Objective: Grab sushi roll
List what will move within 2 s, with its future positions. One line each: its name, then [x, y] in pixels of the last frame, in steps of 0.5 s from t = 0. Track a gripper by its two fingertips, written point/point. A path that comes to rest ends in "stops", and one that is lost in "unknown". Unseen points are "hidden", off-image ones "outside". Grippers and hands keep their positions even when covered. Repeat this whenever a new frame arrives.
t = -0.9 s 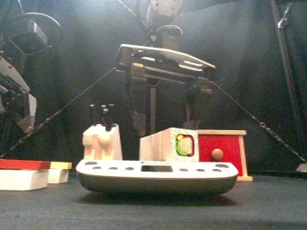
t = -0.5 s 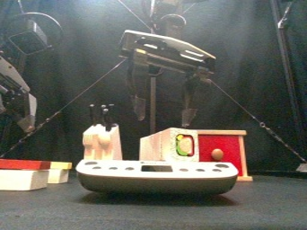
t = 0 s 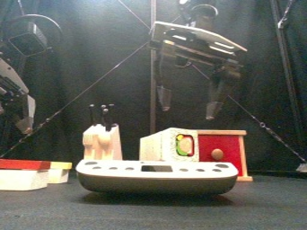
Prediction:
right gripper: [166, 110]/[210, 119] [165, 105]/[209, 121] [149, 118]/[195, 133] [146, 136]/[198, 146] [146, 143]/[198, 152]

